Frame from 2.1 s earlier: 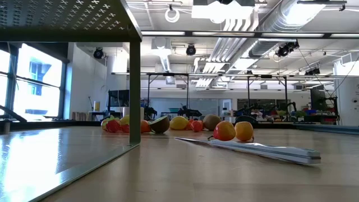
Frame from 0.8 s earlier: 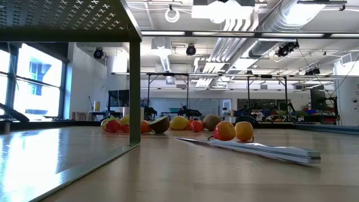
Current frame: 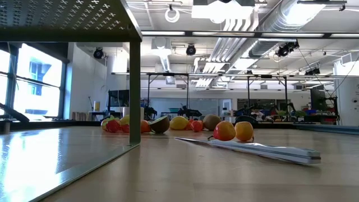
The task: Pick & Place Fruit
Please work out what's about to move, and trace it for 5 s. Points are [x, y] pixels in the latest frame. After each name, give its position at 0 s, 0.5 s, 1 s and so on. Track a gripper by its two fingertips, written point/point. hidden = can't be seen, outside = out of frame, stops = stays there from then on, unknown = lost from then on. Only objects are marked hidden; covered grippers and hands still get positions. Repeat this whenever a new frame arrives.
robot's right gripper: outside outside outside outside outside outside outside outside outside/[248, 10] [261, 72]/[295, 91] [264, 142]/[299, 147]

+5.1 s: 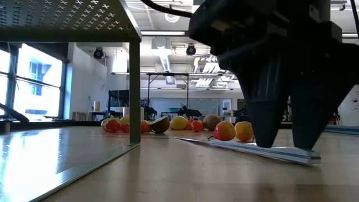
knife with pale handle: [255, 150] [257, 149] [259, 142] [230, 102] [193, 54] [156, 6] hidden hidden hidden hidden hidden
robot's right gripper: [265, 148]/[301, 152] [286, 160]/[305, 161] [296, 155]/[303, 155] [282, 84]/[289, 87] outside outside outside outside outside outside outside

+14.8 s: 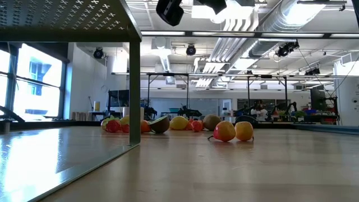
robot's right gripper: outside outside outside outside outside [126, 8]/[126, 9] [124, 11]/[125, 18] [128, 7]/[130, 23] [126, 10]/[129, 29] outside/[122, 17] outside

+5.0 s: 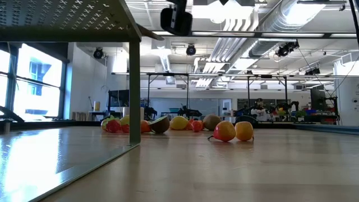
robot's right gripper: outside [181, 32]/[181, 32] [167, 62]/[167, 62] [144, 58]/[144, 58] [145, 65]/[145, 65] [136, 57]/[136, 57] [132, 49]/[133, 49] [128, 43]/[128, 43] [128, 42]/[128, 42] [170, 25]/[170, 25] [234, 45]/[234, 45]

